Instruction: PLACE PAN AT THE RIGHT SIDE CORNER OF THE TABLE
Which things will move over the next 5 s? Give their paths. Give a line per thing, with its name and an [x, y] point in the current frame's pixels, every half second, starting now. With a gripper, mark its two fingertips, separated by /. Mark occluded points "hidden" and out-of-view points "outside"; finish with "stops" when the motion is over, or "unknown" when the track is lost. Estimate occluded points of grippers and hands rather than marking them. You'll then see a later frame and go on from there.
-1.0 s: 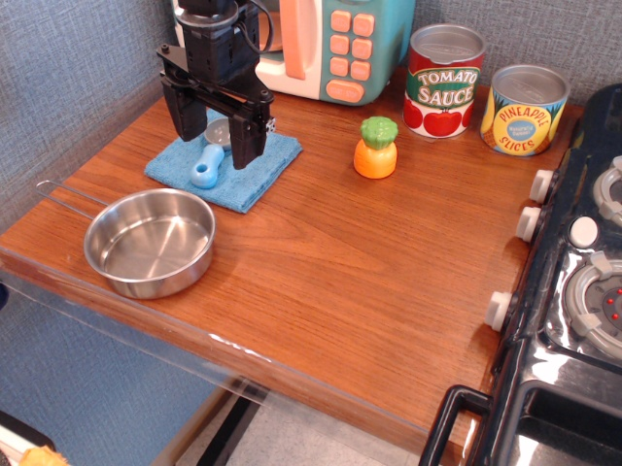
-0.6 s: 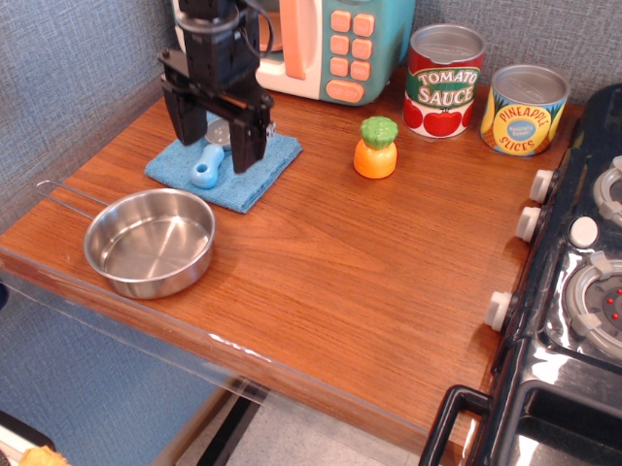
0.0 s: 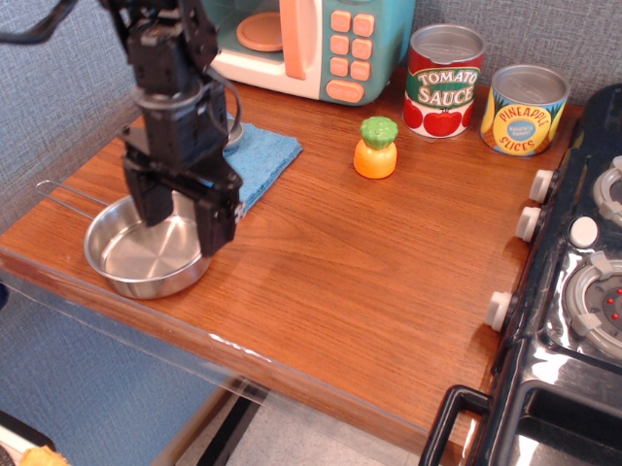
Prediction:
silver pan with wire handle: [149, 242] [149, 241] [148, 237] [149, 232] [172, 223] [327, 211] [383, 226] [391, 236] stops
black robot gripper: [155, 223]/[213, 253] [159, 260]/[213, 291] [175, 266]/[205, 285] [188, 264]/[204, 279] [230, 261]/[244, 273] [367, 253]/[379, 263] [420, 268]/[432, 279] [418, 259]/[450, 280] [404, 228]/[470, 264] [327, 228]/[393, 268] [295, 236]/[358, 278]

